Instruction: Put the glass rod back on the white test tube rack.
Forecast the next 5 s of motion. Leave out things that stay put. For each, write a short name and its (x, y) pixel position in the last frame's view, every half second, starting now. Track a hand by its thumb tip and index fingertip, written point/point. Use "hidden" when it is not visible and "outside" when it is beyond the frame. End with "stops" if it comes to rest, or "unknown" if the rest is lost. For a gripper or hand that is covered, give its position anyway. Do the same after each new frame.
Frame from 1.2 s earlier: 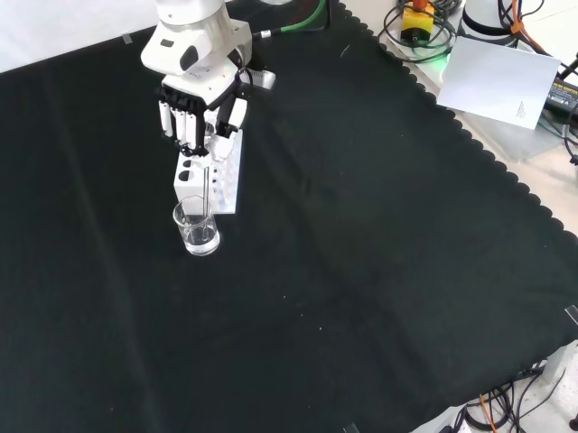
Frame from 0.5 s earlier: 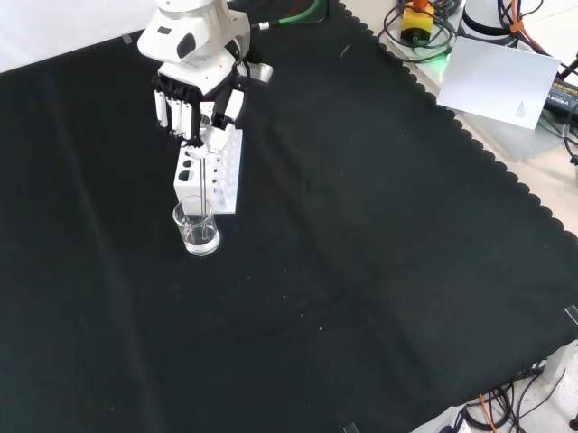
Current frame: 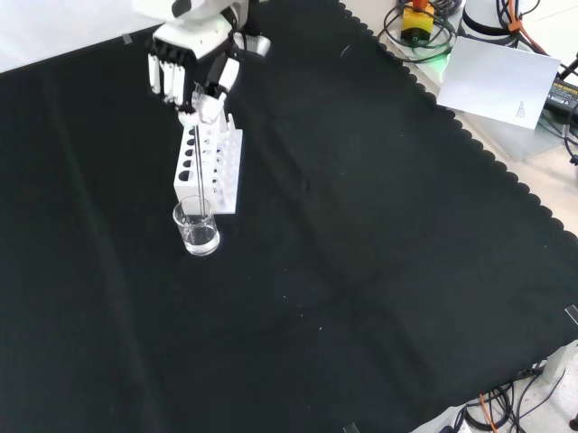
glass rod: (199, 162) (179, 124) (166, 90) (164, 66) (163, 43) (174, 37) (193, 32) (213, 29) (221, 32) (217, 45) (212, 52)
white five-fingered robot hand: (203, 116)/(190, 122) (185, 75)/(171, 78) (174, 42)/(159, 42) (172, 20)/(156, 20) (172, 0)/(155, 0) (183, 0)/(167, 0) (203, 0)/(187, 0) (224, 0)/(208, 0) (231, 0)/(216, 0) (227, 2)/(212, 0) (221, 6)/(206, 3)

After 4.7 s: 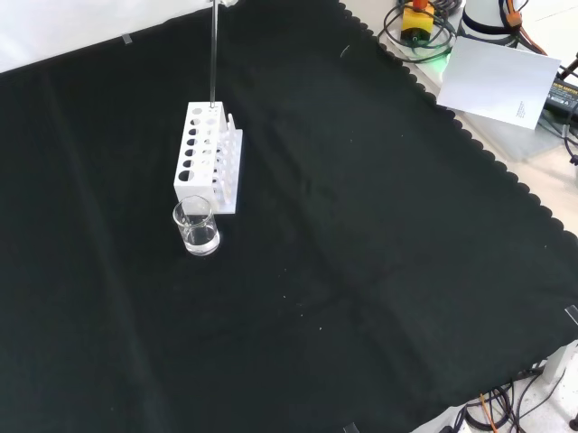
glass rod: (214, 47) (211, 55) (209, 58) (210, 60) (212, 62) (211, 66) (212, 74) (212, 82) (211, 90) (210, 95) (209, 98)
white five-fingered robot hand: (224, 1)/(210, 0) (219, 9)/(204, 5) (217, 12)/(203, 9) (218, 15)/(204, 12) (219, 17)/(205, 14) (218, 22)/(204, 20) (218, 32)/(204, 31) (218, 42)/(204, 42) (215, 51)/(202, 52) (213, 58)/(199, 59) (211, 62)/(198, 64)

